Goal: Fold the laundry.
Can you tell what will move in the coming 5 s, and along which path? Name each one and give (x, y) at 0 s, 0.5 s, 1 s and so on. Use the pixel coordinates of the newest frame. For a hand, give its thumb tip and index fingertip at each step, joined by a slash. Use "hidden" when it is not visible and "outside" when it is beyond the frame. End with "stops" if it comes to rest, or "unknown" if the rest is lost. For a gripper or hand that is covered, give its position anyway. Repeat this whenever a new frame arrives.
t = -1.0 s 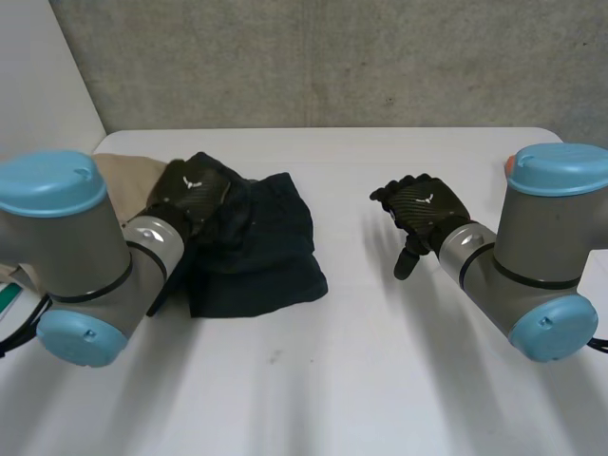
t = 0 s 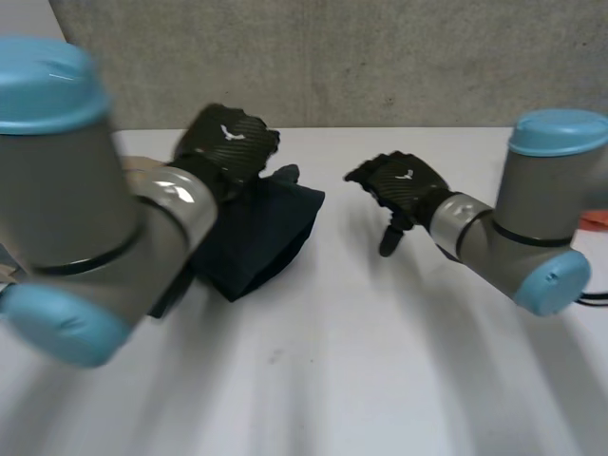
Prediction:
dark navy shorts: (240, 237) (234, 248) (318, 280) (311, 278) (308, 279) (302, 258) (293, 220) (273, 257) (273, 255) (271, 247) (285, 239)
left robot hand: (292, 171)/(273, 156) (181, 183)/(195, 163) (219, 232)/(232, 209) (191, 276)/(211, 223) (198, 279)/(218, 235) (203, 216)/(218, 187) (190, 127)/(199, 100) (157, 105)/(156, 12) (226, 386)/(261, 328) (209, 314)/(223, 283) (203, 273)/(212, 244)
right robot hand: (385, 252)/(345, 179) (345, 203)/(336, 166) (390, 277)/(362, 238) (422, 288)/(377, 214) (409, 275)/(373, 217) (394, 212)/(373, 178) (398, 126)/(384, 98) (381, 154)/(365, 58) (405, 355)/(373, 305) (377, 294)/(358, 258) (388, 248)/(370, 220)

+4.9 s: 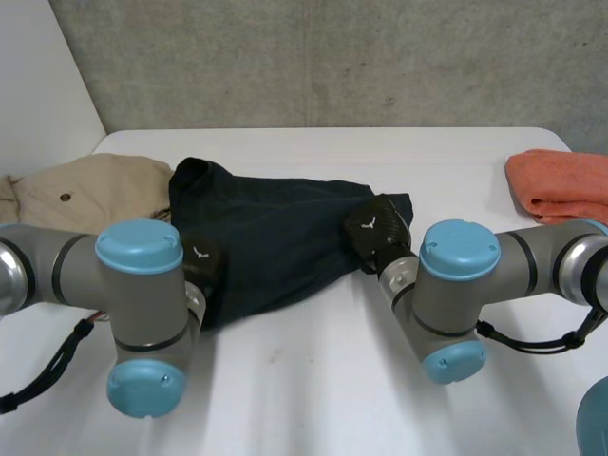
dark navy shorts: (271, 238) (343, 242) (361, 288) (364, 269) (347, 248) (347, 285) (342, 290) (329, 242) (326, 127) (315, 200) (340, 293)
left robot hand: (211, 299)/(222, 265) (173, 167)/(169, 160) (282, 377)/(310, 320) (279, 315)/(307, 264) (194, 194)/(207, 179) (217, 194)/(228, 186) (208, 203)/(220, 197) (192, 244)/(204, 240) outside (203, 231)/(220, 214) (195, 368)/(226, 337)
right robot hand: (367, 270)/(348, 238) (471, 159)/(458, 145) (480, 223)/(465, 212) (494, 235)/(480, 221) (505, 276)/(490, 260) (463, 266)/(435, 217) (412, 451)/(403, 386) (460, 294)/(446, 260) outside (427, 220)/(408, 194) (477, 335)/(442, 310)

